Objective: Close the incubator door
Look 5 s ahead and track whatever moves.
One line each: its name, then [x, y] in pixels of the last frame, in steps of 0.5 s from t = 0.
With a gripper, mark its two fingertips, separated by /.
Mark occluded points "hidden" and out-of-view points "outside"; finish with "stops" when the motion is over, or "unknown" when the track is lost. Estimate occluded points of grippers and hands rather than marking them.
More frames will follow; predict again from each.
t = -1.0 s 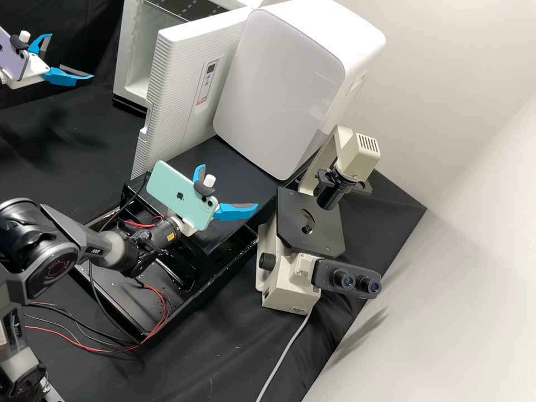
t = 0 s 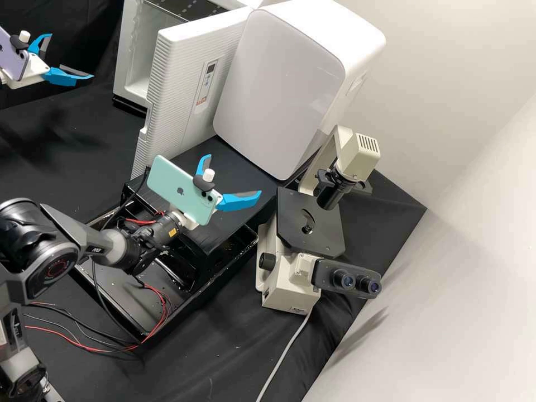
white ribbed incubator door: [188, 87] [188, 87] [188, 87] [188, 87] [188, 87] [185, 86] [175, 78] [170, 73] [168, 68] [168, 62] [170, 57]
robot's right gripper: [252, 185]/[228, 166] [263, 150]/[236, 133] [256, 121]/[228, 109] [254, 98]/[225, 90] [255, 82]/[228, 77] [245, 73]/[218, 72] [233, 59]/[206, 62] [234, 46]/[208, 49] [230, 26]/[203, 29] [225, 10]/[197, 15] outside

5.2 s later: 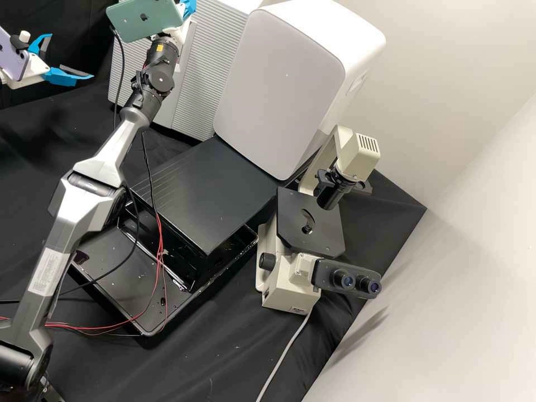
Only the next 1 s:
robot's right gripper: outside [222, 13]/[157, 18] [230, 33]/[161, 23]

